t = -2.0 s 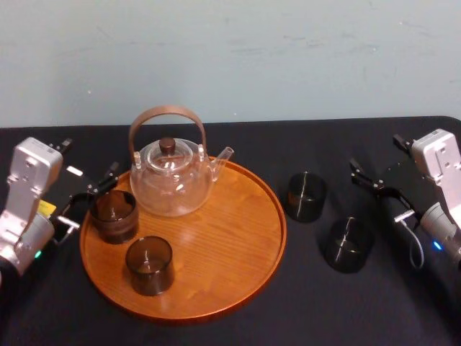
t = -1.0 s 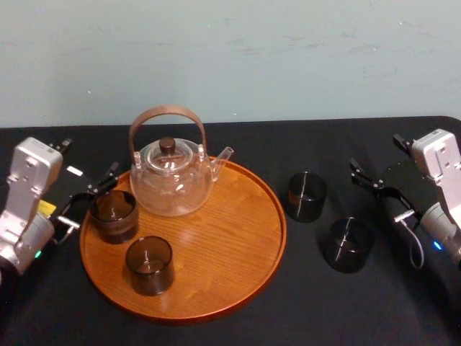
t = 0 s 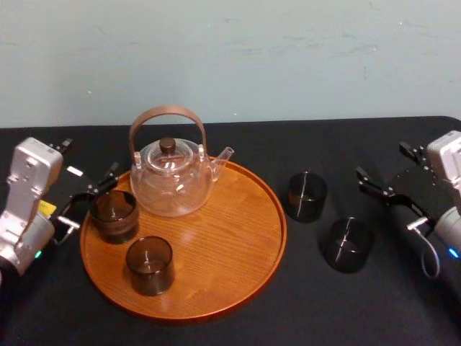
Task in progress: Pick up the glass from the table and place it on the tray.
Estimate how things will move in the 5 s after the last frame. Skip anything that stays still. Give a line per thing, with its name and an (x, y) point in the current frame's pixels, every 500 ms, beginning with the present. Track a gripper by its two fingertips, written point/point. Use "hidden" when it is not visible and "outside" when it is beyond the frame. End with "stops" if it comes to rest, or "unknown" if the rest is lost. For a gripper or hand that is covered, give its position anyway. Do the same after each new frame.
robot's right gripper: (361, 167)/(401, 145) (373, 195)/(412, 172) (379, 231)/(415, 205) (374, 253)/(408, 225) (365, 262)/(397, 232) (354, 261)/(385, 232) (345, 258)/(375, 231) (334, 252)/(364, 226) (331, 251)/(361, 225) stops

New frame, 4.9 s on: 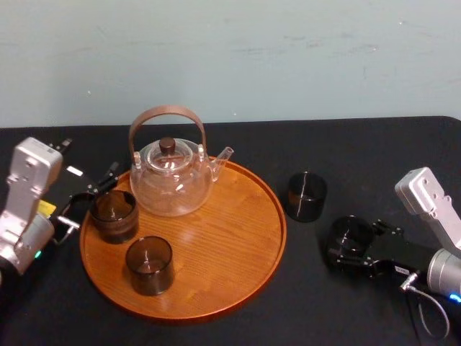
smoky glass cup: (349, 244) (347, 234) (309, 213) (269, 223) (245, 241) (234, 253) (233, 257) stops
robot's right gripper: (332, 249)/(359, 226) (330, 240)/(356, 215) (291, 223)/(315, 194) (249, 234)/(270, 201) (225, 255)/(244, 219) (219, 267)/(236, 232) (220, 271)/(237, 237) (220, 271)/(238, 237) (222, 275)/(240, 238) (221, 275)/(240, 237) (230, 274)/(249, 236)

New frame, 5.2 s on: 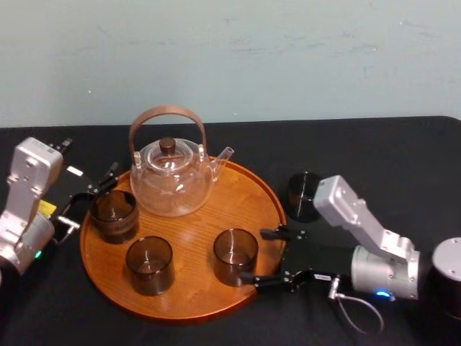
robot's right gripper: (242, 272)/(261, 234) (286, 260)/(307, 222) (328, 224)/(358, 199) (334, 216)/(366, 197) (317, 213)/(348, 193) (305, 205)/(334, 185) (295, 203)/(324, 183) (288, 199)/(317, 181) (288, 199)/(316, 180) (289, 198)/(315, 181) (294, 193)/(320, 176)

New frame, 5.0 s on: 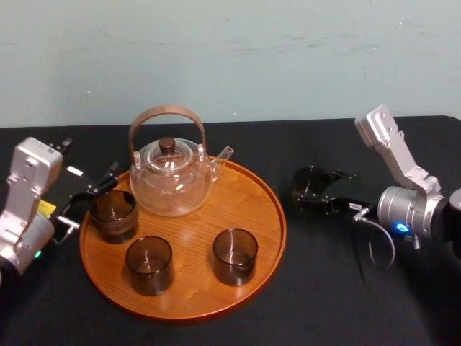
smoky glass cup: (310, 191) (298, 172) (271, 172) (252, 183) (246, 193) (247, 198) stops
robot's right gripper: (294, 193)/(320, 176) (281, 170)/(307, 149) (250, 176)/(273, 153) (233, 188)/(256, 164) (230, 198)/(252, 175) (230, 203)/(252, 179) (232, 204)/(254, 180) (231, 205)/(255, 179) (231, 205)/(255, 179) (248, 202)/(272, 175) (295, 188)/(321, 162)

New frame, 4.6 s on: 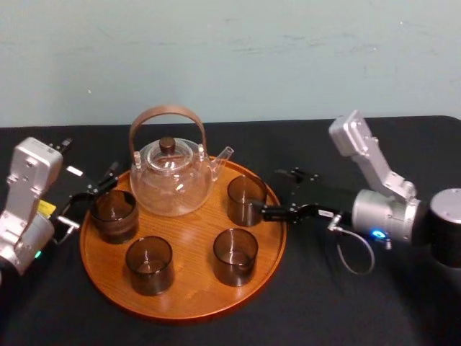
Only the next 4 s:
robot's right gripper: (255, 201)/(279, 174) (306, 181)/(335, 156) (334, 163)/(369, 145) (330, 162)/(367, 147) (325, 169)/(361, 154) stops

